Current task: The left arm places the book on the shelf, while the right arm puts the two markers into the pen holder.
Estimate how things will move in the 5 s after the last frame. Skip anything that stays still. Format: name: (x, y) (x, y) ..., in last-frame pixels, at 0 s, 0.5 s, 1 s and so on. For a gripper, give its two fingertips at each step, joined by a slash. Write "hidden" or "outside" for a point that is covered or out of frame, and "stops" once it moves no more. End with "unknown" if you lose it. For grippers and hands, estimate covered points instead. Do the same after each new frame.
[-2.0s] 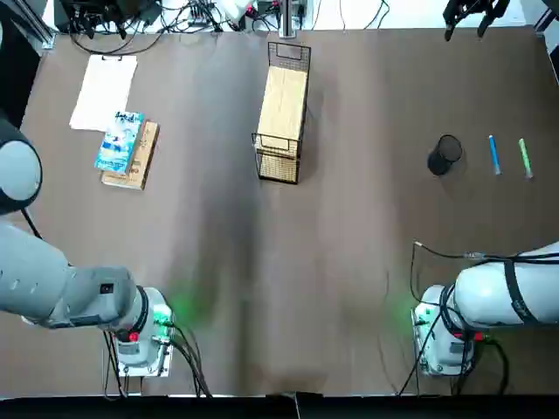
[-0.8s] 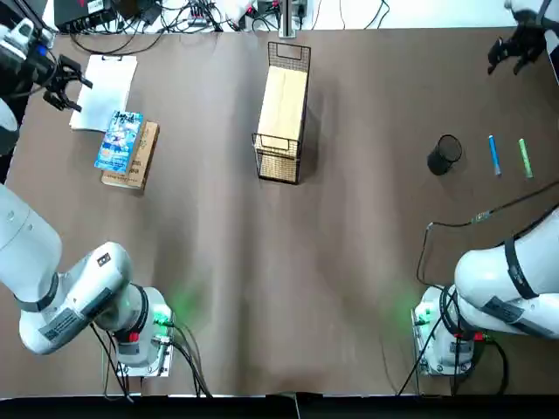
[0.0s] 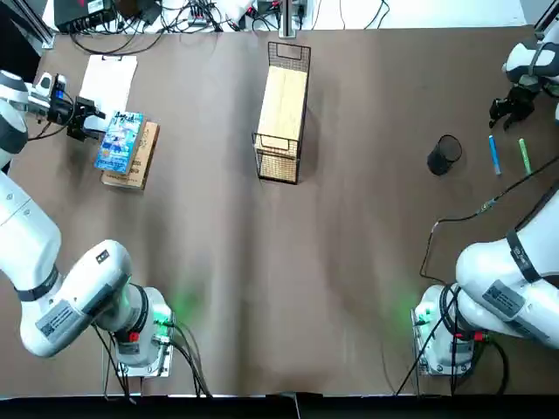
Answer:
blue book: (120, 142) (120, 142) (120, 142) (117, 141) (111, 136) (106, 111) (141, 89) (199, 83) (246, 83) (258, 88) (269, 94)
blue marker: (494, 155) (494, 155) (495, 155) (491, 146) (480, 117) (467, 101) (457, 111) (453, 122) (450, 129) (448, 137) (445, 145)
left gripper: (105, 116)/(98, 138) (111, 122)/(102, 143) (115, 128)/(107, 142) (115, 128)/(109, 136) (109, 122)/(104, 129) (102, 96)/(97, 102) (138, 73)/(133, 79) (196, 66)/(191, 72) (241, 68)/(237, 74) (252, 73)/(248, 79) (262, 78)/(258, 84)
right gripper: (491, 127)/(505, 129) (487, 138)/(500, 140) (489, 144)/(497, 146) (487, 136)/(492, 137) (474, 105)/(479, 106) (461, 86)/(466, 89) (457, 96)/(458, 99) (455, 107)/(456, 110) (457, 110)/(458, 114) (471, 112)/(473, 116) (486, 113)/(489, 118)

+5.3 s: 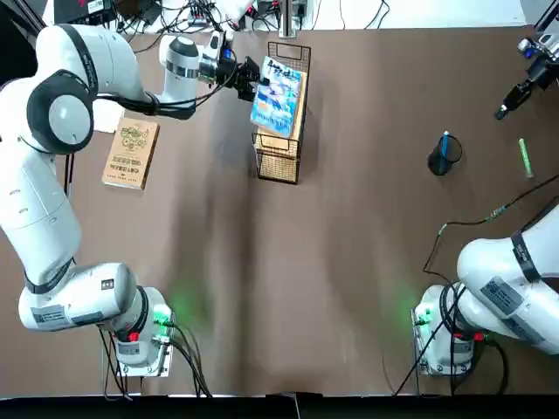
green marker: (526, 158) (526, 158) (526, 158) (526, 158) (526, 158) (526, 158) (526, 158) (526, 158) (523, 159) (508, 151) (485, 123)
left gripper: (269, 82)/(266, 87) (269, 78)/(263, 92) (263, 75)/(255, 96) (241, 77)/(229, 96) (198, 68)/(178, 79) (161, 45)/(133, 46) (146, 37)/(116, 38) (137, 33)/(106, 33) stops
right gripper: (495, 114)/(499, 119) (524, 121)/(527, 125) (543, 124)/(546, 127) (543, 127)/(547, 131) (538, 132)/(543, 136) (530, 140)/(538, 143) (520, 142)/(531, 145) (513, 147)/(527, 149) (518, 148)/(523, 148) (500, 139)/(504, 140) (479, 107)/(482, 110)

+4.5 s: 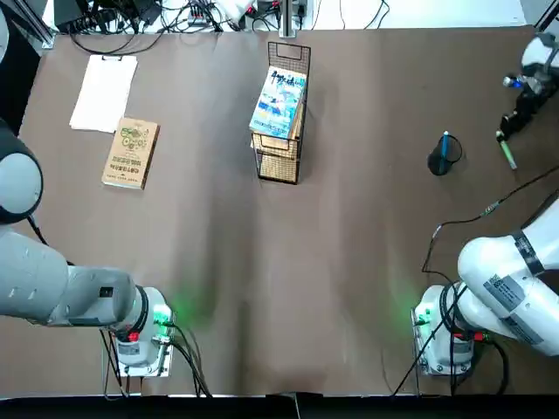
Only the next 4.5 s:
green marker: (507, 150) (484, 123) (470, 126) (457, 128) (451, 141) (446, 150) stops
right gripper: (499, 138)/(503, 140) (478, 107)/(481, 110) (468, 109)/(470, 113) (458, 112)/(459, 116) (457, 115)/(461, 119) (460, 112)/(467, 114) (467, 97)/(476, 96) (463, 77)/(480, 76) (459, 56)/(483, 55) (456, 42)/(486, 42)

